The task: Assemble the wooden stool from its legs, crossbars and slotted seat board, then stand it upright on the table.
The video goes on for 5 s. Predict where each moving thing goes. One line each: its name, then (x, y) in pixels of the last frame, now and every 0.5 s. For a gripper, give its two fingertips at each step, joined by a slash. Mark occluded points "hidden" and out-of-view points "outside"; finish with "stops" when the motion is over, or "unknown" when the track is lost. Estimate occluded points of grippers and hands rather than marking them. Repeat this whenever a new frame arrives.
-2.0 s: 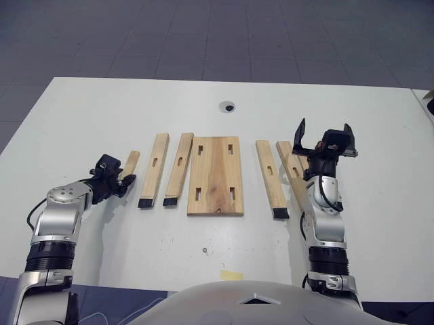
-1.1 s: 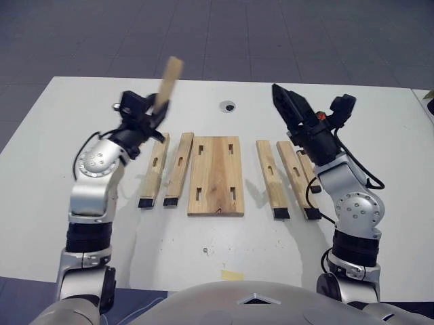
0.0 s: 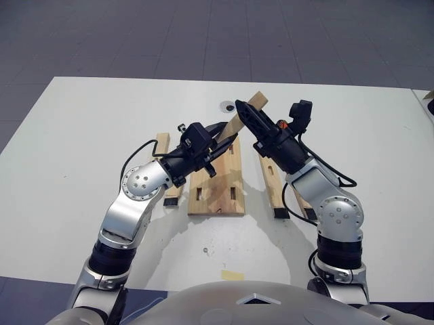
short wooden crossbar: (241, 118) (250, 110) (298, 141) (290, 154) (291, 155) (288, 156) (285, 157) (284, 157) (283, 157) stops
left gripper: (228, 123)/(238, 134) (229, 120)/(240, 132) (142, 79)/(175, 83) (153, 84)/(193, 93) (162, 87)/(201, 100) (167, 84)/(205, 102) (173, 81)/(210, 103) (173, 82)/(211, 103) (173, 83)/(212, 102) (171, 85)/(210, 103) (167, 88)/(206, 105)
right gripper: (237, 100)/(243, 105) (253, 91)/(260, 95) (303, 125)/(311, 129) (293, 140)/(301, 144) (294, 140)/(302, 144) (289, 143)/(299, 146) (283, 146)/(295, 148) (274, 129)/(296, 127) (265, 113)/(297, 105) (261, 124)/(297, 114) (261, 154)/(296, 144)

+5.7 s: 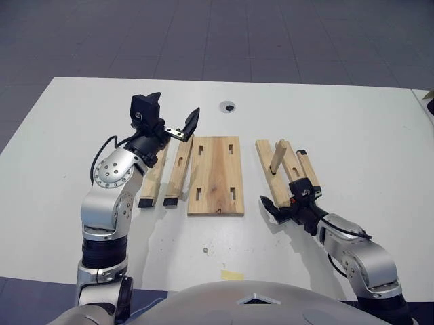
short wooden crossbar: (278, 157) (278, 157) (274, 150) (266, 138) (259, 125) (247, 116) (216, 133) (188, 141) (181, 141) (181, 146) (176, 148)
slotted wooden seat board: (216, 175) (216, 175) (216, 175) (216, 175) (216, 175) (216, 175) (213, 175) (210, 173) stops
slotted wooden leg: (275, 178) (275, 178) (264, 166) (246, 145) (229, 124) (211, 108) (183, 121) (157, 131) (150, 135) (151, 144) (144, 146)
left gripper: (161, 93)/(199, 107) (162, 95)/(201, 109) (173, 91)/(206, 102) (190, 82)/(213, 87) (207, 73)/(220, 72) (202, 64)/(211, 60) (175, 82)/(183, 79) (149, 98)/(157, 96) (138, 103)/(147, 102) (135, 112)/(144, 110) (127, 115)/(136, 113)
right gripper: (260, 196)/(295, 186) (264, 195)/(290, 187) (258, 187)/(280, 178) (247, 173)/(268, 163) (236, 160)/(256, 148) (232, 158)/(250, 143) (230, 183)/(251, 163) (227, 195)/(252, 174) (229, 194)/(256, 174) (235, 194)/(264, 176) (236, 194)/(264, 177)

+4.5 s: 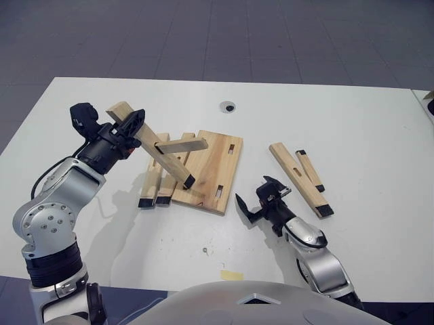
short wooden crossbar: (181, 146) (176, 148) (181, 161) (193, 175) (189, 183) (175, 185) (175, 186) (219, 192) (303, 201) (312, 200) (312, 200)
slotted wooden leg: (155, 169) (153, 169) (152, 170) (151, 169) (144, 165) (140, 164) (139, 164) (139, 164) (139, 164) (139, 164) (145, 157)
slotted wooden leg: (176, 169) (174, 169) (172, 168) (171, 168) (168, 165) stops
slotted wooden seat board: (210, 172) (207, 172) (206, 172) (212, 176) (214, 182) (205, 182) (204, 182) (223, 186) (258, 195) stops
slotted wooden leg: (151, 144) (144, 146) (148, 154) (159, 160) (157, 162) (143, 162) (143, 163) (185, 183) (274, 222) (287, 226) (287, 226)
left gripper: (135, 112)/(144, 110) (127, 115)/(136, 113) (134, 126)/(144, 126) (149, 135)/(160, 137) (123, 83)/(146, 80) outside outside (81, 129)/(127, 132) (134, 144)/(171, 155) (109, 147)/(145, 159) (115, 149)/(144, 162)
right gripper: (235, 194)/(264, 176) (236, 194)/(264, 177) (238, 191)/(265, 173) (239, 187)/(266, 168) (237, 181)/(261, 158) (249, 171)/(273, 147) (269, 163)/(296, 141) (281, 162)/(312, 142) (291, 155)/(323, 137) (298, 143)/(332, 126) (304, 140)/(341, 125)

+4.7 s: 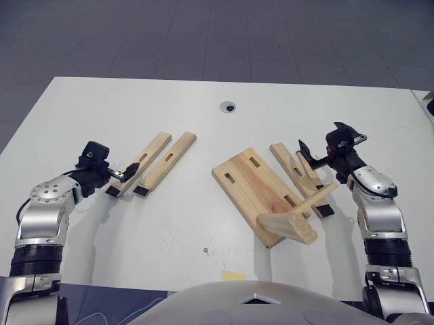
slotted wooden leg: (139, 164) (148, 154) (156, 144) (157, 64) (229, 32) (262, 40) (272, 53) (278, 62) (281, 64) (322, 51) (378, 53)
slotted wooden leg: (287, 226) (287, 226) (287, 226) (287, 226) (284, 227) (281, 228) (279, 227) (275, 226) (273, 225) (278, 226) (280, 226)
left gripper: (105, 150)/(140, 163) (120, 148)/(145, 161) (134, 147)/(151, 158) (138, 83)/(157, 96) (197, 50)/(214, 75) (227, 59)/(243, 86) (230, 73)/(244, 99) (231, 82)/(243, 106) (232, 83)/(243, 107) (208, 55)/(230, 85) (234, 158)/(237, 214)
right gripper: (299, 139)/(334, 123) (306, 141)/(344, 126) (313, 142)/(353, 130) (317, 126)/(360, 118) (314, 45)/(338, 50) (295, 25)/(316, 37) (307, 11)/(322, 17) (308, 11)/(319, 18) (301, 21)/(312, 31) (349, 9)/(357, 21) (414, 16)/(418, 27)

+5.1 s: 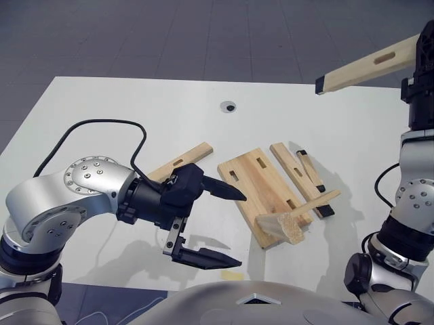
short wooden crossbar: (313, 204) (313, 204) (298, 201) (283, 198) (275, 196) (276, 195) (278, 183) (274, 172) (273, 160) (270, 145) (270, 145)
slotted wooden leg: (393, 56) (376, 76) (344, 88) (313, 99) (309, 101) (347, 86) (355, 84) (353, 92) (333, 106) (315, 119) (308, 124)
slotted wooden seat board: (263, 198) (263, 198) (257, 194) (252, 190) (248, 188) (248, 188) (250, 179) (253, 169) (250, 161) (245, 151) (245, 151)
slotted wooden leg: (280, 226) (280, 226) (264, 217) (248, 207) (239, 202) (239, 202) (241, 185) (236, 169) (238, 162) (240, 151) (240, 151)
left gripper: (247, 199)/(241, 264) (267, 196)/(258, 253) (264, 158)/(266, 212) (261, 120)/(273, 170) (253, 115)/(269, 164) (237, 159)/(247, 211) (240, 159)/(249, 196) (240, 152)/(249, 174) (242, 147)/(253, 163) (241, 139)/(255, 149) (241, 140)/(256, 150)
right gripper: (431, 20)/(433, 30) (402, 45)/(408, 53) (362, 60)/(370, 67) (323, 75)/(332, 81) (317, 77)/(326, 83) (360, 60)/(367, 67) (369, 58)/(376, 65) (362, 66)/(370, 73) (336, 83)/(346, 88) (315, 97)/(326, 102) (305, 105)/(316, 109)

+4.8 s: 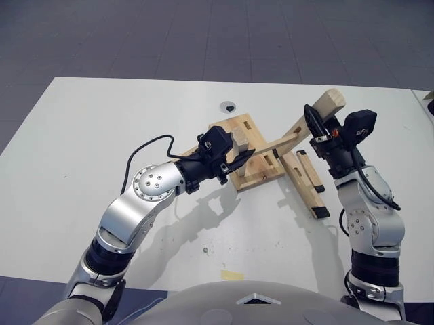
short wooden crossbar: (271, 146) (270, 145) (270, 145) (270, 145) (268, 143) (268, 142) (265, 143) (257, 142) (250, 141) stops
slotted wooden leg: (309, 124) (307, 125) (305, 126) (303, 127) (301, 125) (299, 125) (296, 126) (288, 127) (280, 128) stops
slotted wooden seat board: (245, 151) (245, 151) (245, 151) (245, 151) (244, 150) (243, 150) (240, 150) (235, 148) (231, 147) stops
slotted wooden leg: (240, 151) (240, 151) (240, 151) (240, 151) (238, 150) (238, 150) (235, 149) (227, 146) (219, 143) (217, 142) (216, 141)
left gripper: (241, 139)/(256, 150) (241, 140)/(255, 150) (241, 140)/(255, 150) (241, 140)/(255, 150) (240, 139)/(254, 150) (240, 139)/(253, 150) (229, 116)/(251, 125) (201, 58)/(242, 62) (173, 0)/(234, 0) (143, 0)/(207, 0) (113, 0)/(179, 0)
right gripper: (307, 104)/(317, 109) (303, 106)/(314, 110) (300, 108)/(312, 111) (297, 109)/(309, 112) (295, 107)/(307, 110) (296, 106)/(307, 109) (292, 107)/(304, 109) (282, 104)/(296, 105) (273, 101)/(288, 101) (296, 62)/(321, 62) (318, 23)/(353, 23)

